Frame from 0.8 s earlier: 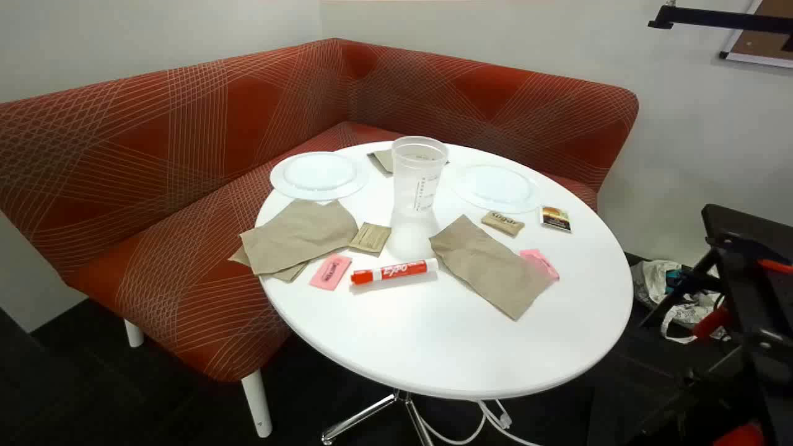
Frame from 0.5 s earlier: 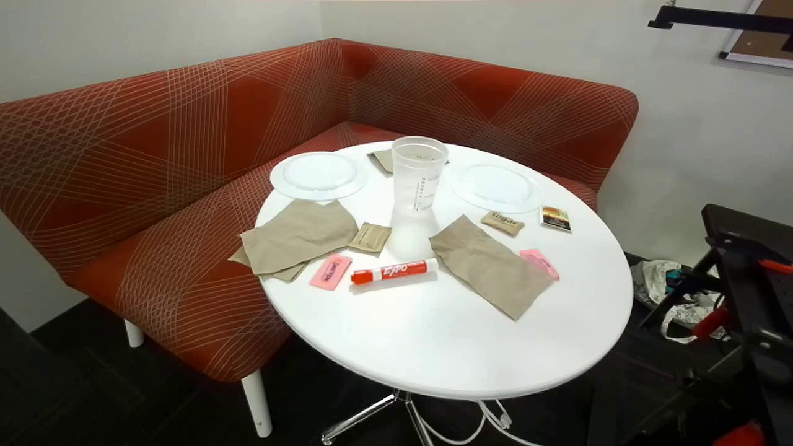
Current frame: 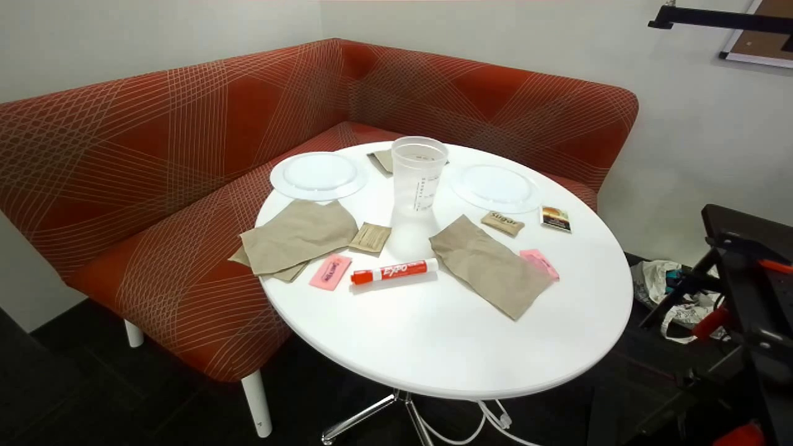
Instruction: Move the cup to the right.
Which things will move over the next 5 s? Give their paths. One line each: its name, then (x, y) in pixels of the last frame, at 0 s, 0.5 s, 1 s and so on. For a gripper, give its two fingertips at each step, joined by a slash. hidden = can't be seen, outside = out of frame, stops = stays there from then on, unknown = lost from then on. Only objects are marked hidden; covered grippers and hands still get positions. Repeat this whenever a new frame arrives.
clear plastic cup: (418, 177) (418, 177) (418, 177) (418, 177) (418, 177) (418, 177) (418, 177) (418, 177) (418, 177) (420, 183) (413, 159)
gripper: outside outside outside (504, 43)/(491, 51) (469, 91)/(452, 105) (467, 96)/(449, 111) (462, 100)/(444, 115) (444, 125)/(424, 140) (440, 156)/(425, 169) (434, 168)/(430, 171) (424, 155)/(423, 156)

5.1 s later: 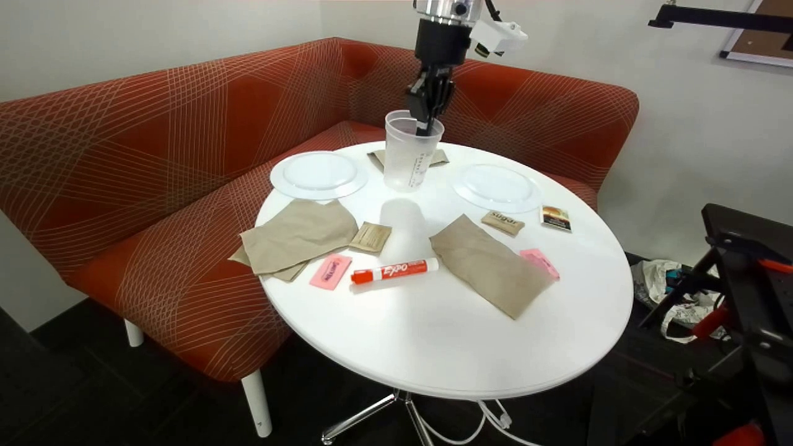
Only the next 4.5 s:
clear plastic cup: (410, 150) (446, 96) (470, 94) (471, 107) (469, 116) (466, 124) (463, 131) stops
gripper: (424, 139)/(423, 140) (458, 83)/(457, 83) (486, 84)/(485, 85) (485, 100)/(484, 100) (481, 110)/(480, 111) (478, 120)/(477, 120) (478, 119)/(473, 121) (484, 103)/(467, 110) (505, 76)/(488, 83) (536, 55)/(538, 62)

